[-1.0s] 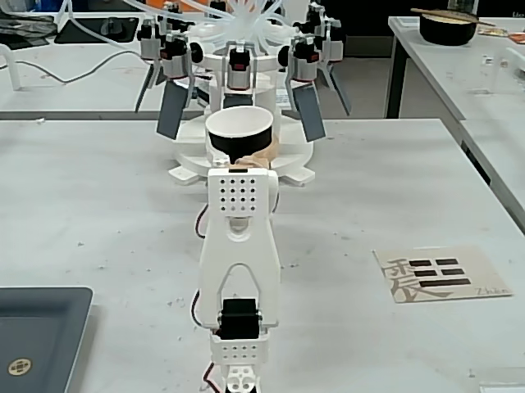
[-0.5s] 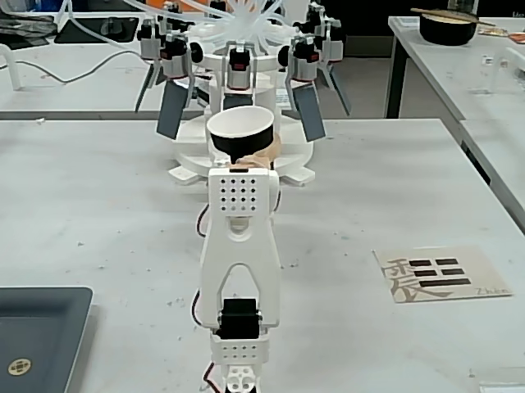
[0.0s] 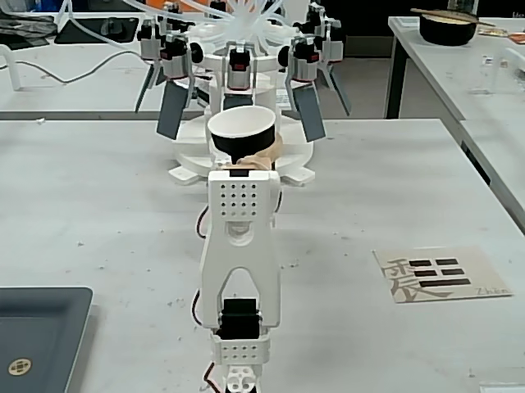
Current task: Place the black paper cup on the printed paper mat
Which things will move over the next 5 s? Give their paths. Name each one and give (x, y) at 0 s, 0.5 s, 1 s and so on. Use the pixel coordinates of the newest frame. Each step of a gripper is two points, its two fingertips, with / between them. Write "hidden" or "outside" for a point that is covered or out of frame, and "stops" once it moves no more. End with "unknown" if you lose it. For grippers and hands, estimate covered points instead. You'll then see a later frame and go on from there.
black paper cup: (241, 147) (242, 154) (260, 178) (302, 187) (344, 196) (395, 201) (430, 209) (441, 225) (444, 233) stops
gripper: (252, 143)/(246, 143) (252, 155)/(247, 155) (272, 177)/(266, 177) (298, 179)/(293, 178) (353, 194)/(348, 192) (406, 197)/(401, 195) (439, 203)/(435, 201) (446, 217)/(442, 215) (447, 227)/(442, 225) (460, 235)/(418, 211) (465, 237)/(413, 206)

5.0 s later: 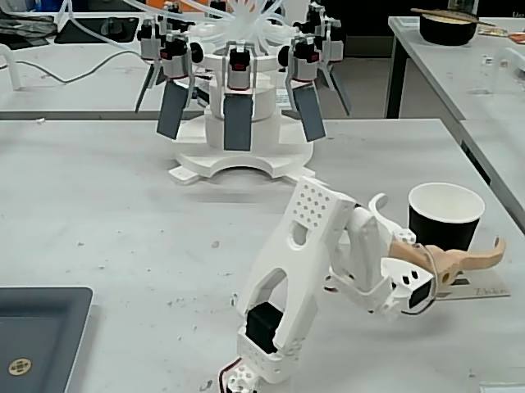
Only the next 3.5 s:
gripper: (465, 237)/(413, 206) (440, 213)/(385, 183) (386, 181)/(339, 162) (327, 164)/(287, 155) (273, 158)/(246, 158) (255, 142)/(229, 143) (256, 135)/(233, 135) (256, 133)/(244, 133)

